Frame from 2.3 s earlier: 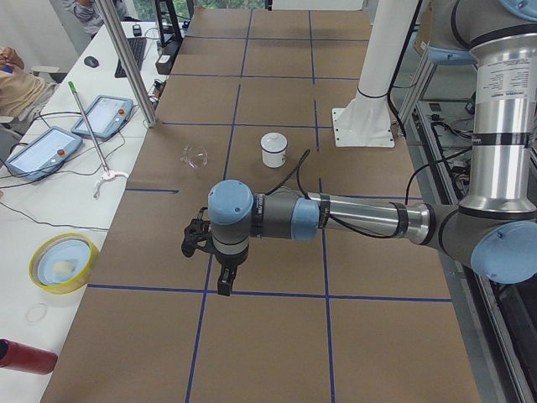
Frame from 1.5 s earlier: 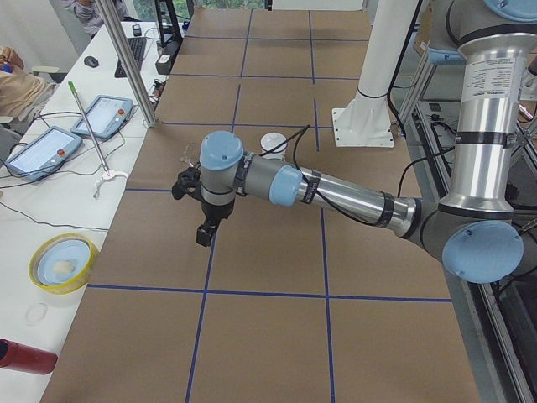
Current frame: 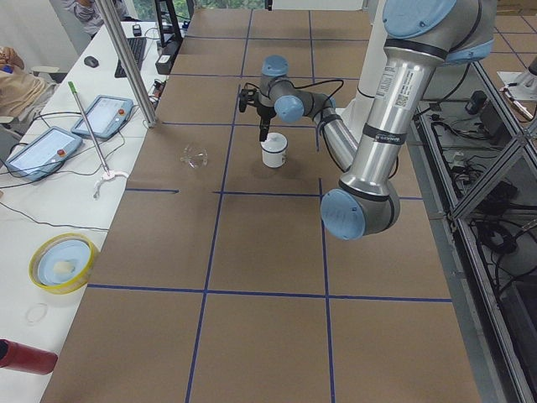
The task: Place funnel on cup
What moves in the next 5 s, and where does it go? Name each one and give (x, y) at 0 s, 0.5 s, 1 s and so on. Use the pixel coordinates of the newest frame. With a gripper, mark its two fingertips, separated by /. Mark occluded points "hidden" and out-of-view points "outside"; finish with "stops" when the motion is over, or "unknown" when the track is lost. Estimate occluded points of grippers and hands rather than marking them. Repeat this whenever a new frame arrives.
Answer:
white round lid: (274, 142) (274, 142) (274, 142) (274, 142) (274, 142) (274, 141) (274, 146) (274, 156) (277, 167) (281, 178) (283, 185)
robot's left gripper: (262, 142)/(264, 125) (275, 136)/(274, 120) (274, 140)/(274, 126) (274, 141)/(274, 127) (275, 144)/(275, 130) (274, 143)/(275, 133) (270, 137)/(270, 131) (271, 148)/(273, 142) (274, 176)/(276, 169) (283, 182)/(284, 175) (283, 184)/(285, 178)

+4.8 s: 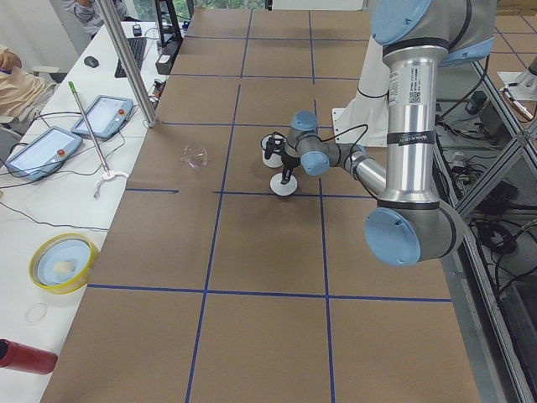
clear glass funnel: (195, 156) (195, 156) (195, 156) (195, 156) (195, 156) (195, 156) (195, 156) (195, 156) (193, 150) (205, 140) (229, 130)
robot's left gripper: (284, 184)/(285, 177) (283, 183)/(284, 177) (281, 183)/(283, 171) (259, 168)/(261, 149) (237, 146)/(230, 126) (215, 145)/(204, 127) (204, 154)/(193, 137) (192, 155)/(184, 143) (186, 147)/(185, 146) (193, 114)/(192, 113) (220, 93)/(220, 92)

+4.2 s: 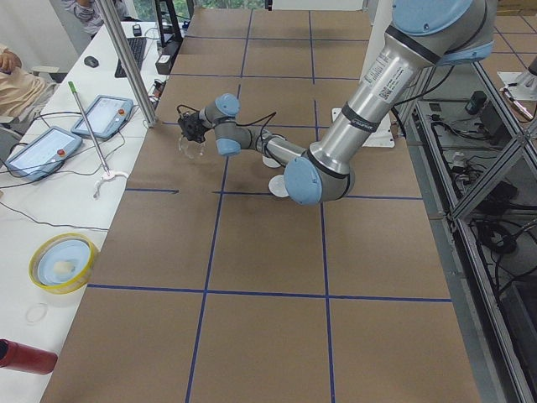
clear glass funnel: (191, 146) (215, 136) (239, 126) (261, 117) (266, 125) (271, 132) (274, 139) stops
robot's left gripper: (186, 135)/(185, 134) (202, 102)/(201, 101) (235, 95)/(235, 94) (259, 112)/(259, 111) (269, 124)/(269, 123) (273, 132)/(273, 132) (275, 135)/(275, 134) (274, 135)/(274, 134) (275, 137)/(274, 130) (258, 141)/(264, 127) (235, 189)/(249, 172)

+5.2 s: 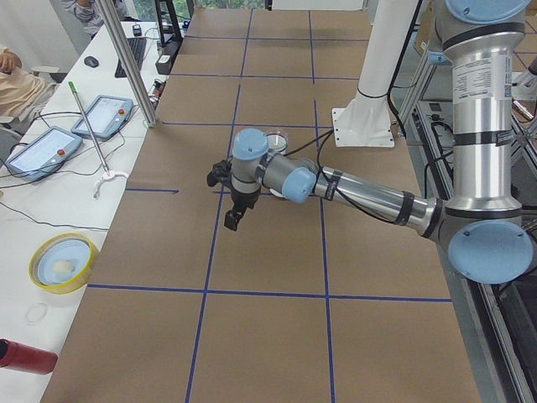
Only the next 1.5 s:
robot's left gripper: (235, 228)/(250, 208) (251, 289)/(261, 261) (250, 292)/(259, 263) (247, 286)/(257, 257)

